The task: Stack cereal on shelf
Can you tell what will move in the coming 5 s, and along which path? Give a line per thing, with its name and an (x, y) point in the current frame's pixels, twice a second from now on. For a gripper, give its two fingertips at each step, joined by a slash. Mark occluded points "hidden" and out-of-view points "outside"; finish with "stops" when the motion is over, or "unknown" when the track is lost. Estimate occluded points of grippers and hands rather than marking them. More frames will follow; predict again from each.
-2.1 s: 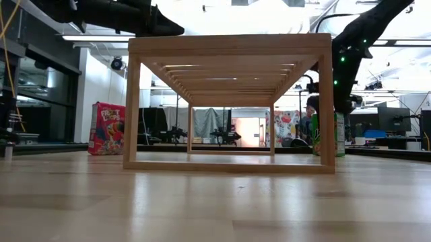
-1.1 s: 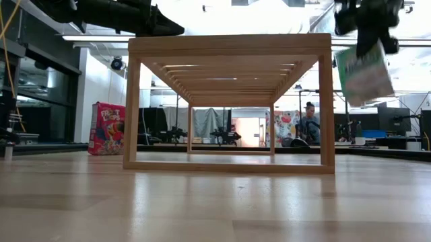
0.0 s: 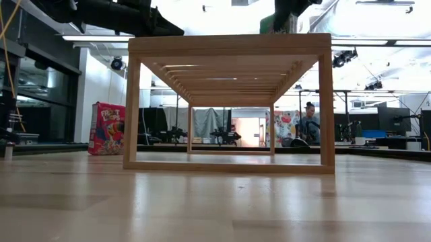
robot's right gripper: (276, 30)/(282, 32) (272, 35)/(280, 38) (267, 34)/(281, 39) (273, 18)/(285, 26) outside/(293, 1) (327, 57)/(328, 57) (294, 67)/(294, 67) (290, 63)/(290, 63) (290, 62)/(290, 62) (284, 64)/(284, 64) (289, 60)/(289, 60)

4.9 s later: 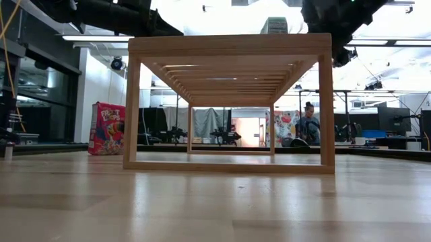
robot's left gripper: (183, 35)/(183, 35) (183, 35)/(183, 34) (183, 37)/(183, 37) (177, 26)/(177, 26) (177, 28)/(177, 28) (170, 50)/(172, 47) (127, 81)/(137, 80) (115, 105)/(126, 105) (116, 109)/(125, 108) (117, 98)/(127, 97) (110, 105)/(120, 104)
robot's right gripper: (294, 66)/(294, 66) (286, 56)/(286, 56) (288, 58)/(288, 58) (324, 66)/(324, 66) (323, 56)/(328, 60) (318, 64)/(326, 68) (318, 68)/(326, 71) stops

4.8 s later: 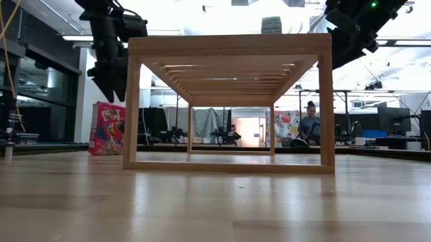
red Froot Loops cereal box: (108, 128) (108, 128) (108, 128) (108, 128) (108, 128) hidden hidden hidden (275, 5) (273, 8) (276, 13)
robot's left gripper: (113, 100)/(123, 100) (107, 113)/(116, 112) (100, 124)/(110, 125) (103, 126)/(113, 127) (104, 122)/(110, 123) (125, 66)/(131, 62) outside outside (263, 12)/(261, 4) (260, 18)/(259, 11) (260, 20)/(259, 11)
robot's right gripper: (318, 68)/(326, 71) (318, 68)/(326, 71) (317, 67)/(326, 71) (317, 67)/(326, 71) (317, 67)/(326, 71) (315, 71)/(324, 73) (314, 66)/(323, 68) (315, 55)/(323, 59) stops

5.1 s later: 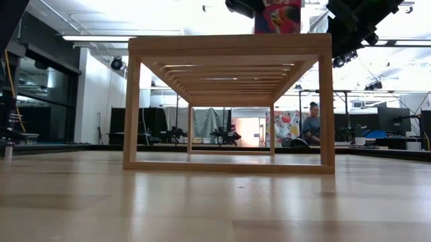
robot's left gripper: (260, 20)/(259, 11) (239, 11)/(236, 2) (205, 35)/(204, 33) outside (259, 21)/(259, 21) (254, 34)/(254, 34) (246, 46)/(246, 46) (247, 48)/(247, 48) (251, 43)/(251, 43) (224, 33)/(224, 33) (246, 43)/(246, 43)
robot's right gripper: (315, 55)/(323, 60) (315, 55)/(323, 60) (315, 62)/(318, 67) (296, 41)/(296, 41) (289, 46)/(289, 46) (289, 42)/(289, 42) (294, 37)/(294, 37) (295, 35)/(295, 35) (298, 31)/(298, 31) (299, 34)/(299, 34) (298, 35)/(298, 35)

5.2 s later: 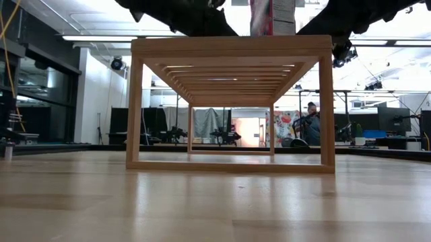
robot's left gripper: (247, 47)/(247, 47) (249, 40)/(249, 40) (238, 38)/(238, 38) (253, 39)/(253, 39) (254, 35)/(254, 35) (212, 13)/(212, 13) (192, 5)/(192, 5) (192, 5)/(192, 5) (190, 17)/(190, 17) stops
robot's right gripper: (298, 36)/(298, 36) (297, 31)/(297, 31) (299, 34)/(299, 34) (300, 32)/(300, 32) (297, 24)/(297, 24) (307, 24)/(307, 25) (337, 10)/(334, 33) outside outside outside outside

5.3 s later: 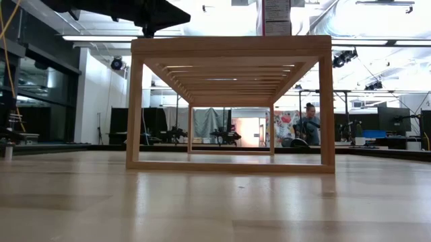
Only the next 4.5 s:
green Apple Jacks cereal box: hidden hidden hidden hidden (235, 4) (237, 26) (237, 30) (238, 33) (235, 40) (229, 46)
robot's left gripper: (190, 17)/(190, 17) (190, 17)/(190, 17) (190, 17)/(190, 17) (190, 9)/(190, 9) stops
robot's right gripper: outside outside outside outside outside (235, 21)/(236, 22) (237, 23)/(238, 25) (238, 29)/(239, 31) (237, 29)/(240, 34) (228, 25)/(234, 32)

